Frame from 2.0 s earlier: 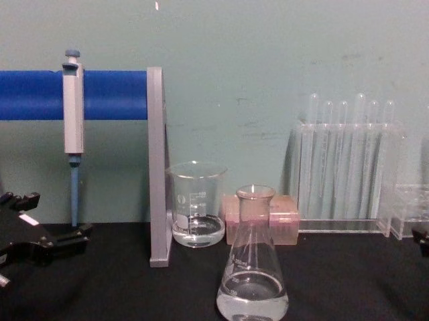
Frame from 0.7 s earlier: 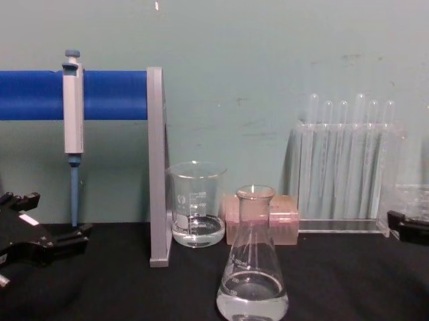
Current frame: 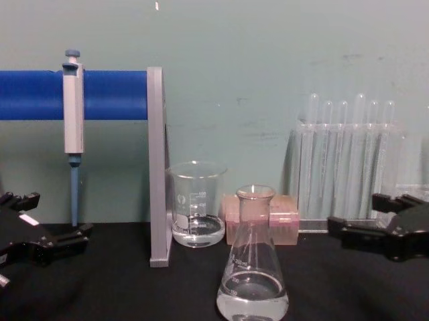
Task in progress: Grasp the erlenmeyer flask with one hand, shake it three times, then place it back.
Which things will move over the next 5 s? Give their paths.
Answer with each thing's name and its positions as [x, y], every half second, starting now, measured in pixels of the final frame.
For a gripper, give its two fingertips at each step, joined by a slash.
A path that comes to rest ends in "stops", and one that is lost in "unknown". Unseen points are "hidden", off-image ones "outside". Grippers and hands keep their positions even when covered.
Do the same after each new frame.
glass erlenmeyer flask: [253, 261] [253, 261] [253, 261] [253, 261] [253, 261] [253, 261] [253, 261] [253, 261] [253, 261] [263, 241] [283, 205]
robot's right gripper: [334, 223]/[377, 199] [289, 229]/[331, 204] [253, 236]/[294, 210] [233, 231]/[274, 206] [225, 225]/[266, 202] [222, 219]/[263, 196] [219, 219]/[260, 196] [221, 217]/[257, 198] [230, 212]/[249, 202] [237, 196]/[256, 187] [262, 152]/[283, 144]

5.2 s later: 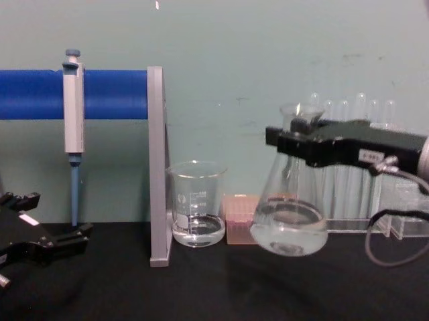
glass erlenmeyer flask: [293, 187] [312, 166] [315, 165] [306, 172] [286, 189] [268, 207] [258, 222] [253, 233] [265, 221] [299, 187] [332, 166]
robot's right gripper: [272, 132]/[293, 124] [292, 108]/[313, 101] [297, 108]/[318, 102] [286, 114]/[306, 107] [261, 128]/[280, 118] [239, 140]/[257, 127] [227, 154]/[242, 137] [219, 168]/[232, 147] [226, 150]/[242, 133] [276, 115]/[296, 107] [320, 109]/[344, 104]

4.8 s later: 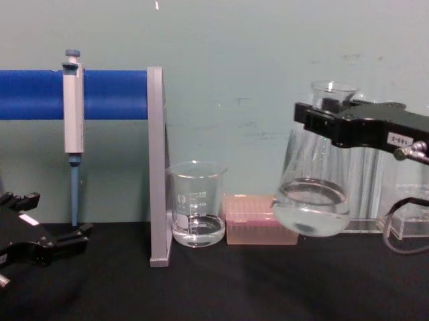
glass erlenmeyer flask: [319, 166] [350, 166] [365, 167] [353, 171] [325, 184] [294, 203] [268, 222] [263, 240] [262, 243] [270, 217] [306, 184]
robot's right gripper: [302, 109]/[324, 103] [342, 111]/[367, 107] [354, 114]/[380, 110] [343, 116]/[368, 112] [298, 126]/[320, 120] [259, 138]/[278, 128] [239, 153]/[255, 139] [233, 169]/[245, 151] [232, 174]/[242, 155] [240, 147]/[256, 135] [289, 124]/[310, 118]

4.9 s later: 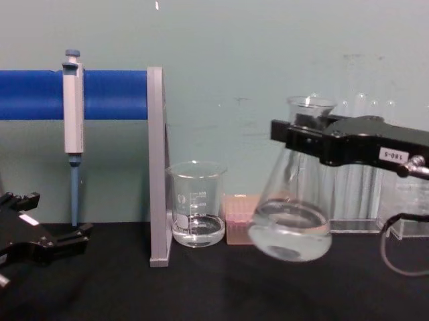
glass erlenmeyer flask: [298, 186] [338, 178] [365, 174] [361, 177] [343, 181] [316, 191] [301, 200] [291, 214] [279, 230] [266, 242] [254, 252]
robot's right gripper: [278, 126]/[298, 119] [325, 121]/[348, 117] [357, 121]/[382, 118] [358, 123]/[384, 121] [329, 127]/[353, 123] [294, 135]/[316, 127] [276, 142]/[296, 132] [267, 157]/[286, 147] [257, 176]/[275, 165] [241, 190]/[258, 179] [226, 201]/[243, 189]

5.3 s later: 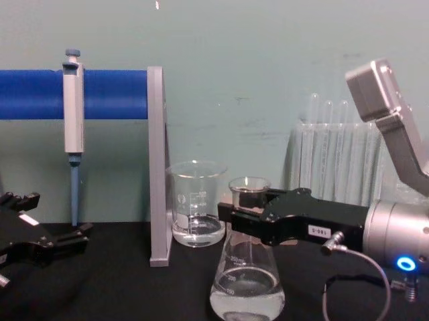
glass erlenmeyer flask: [247, 257] [247, 263] stops
robot's right gripper: [222, 206]/[239, 194] [221, 213]/[238, 202] [221, 217]/[238, 206] [222, 219]/[239, 207] [219, 222]/[242, 206] [212, 228]/[250, 202] [221, 228]/[259, 202] [254, 234]/[291, 207] [292, 227]/[330, 201] [334, 188]/[379, 174] [355, 198]/[404, 188]

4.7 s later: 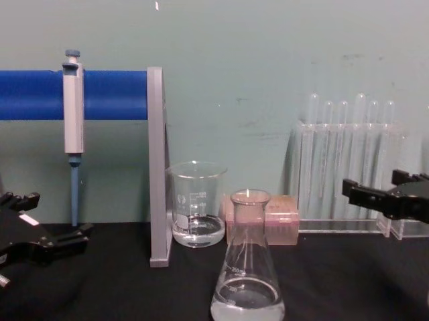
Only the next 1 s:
robot's right gripper: [347, 185]/[395, 175] [355, 206]/[404, 195] [355, 206]/[404, 195]

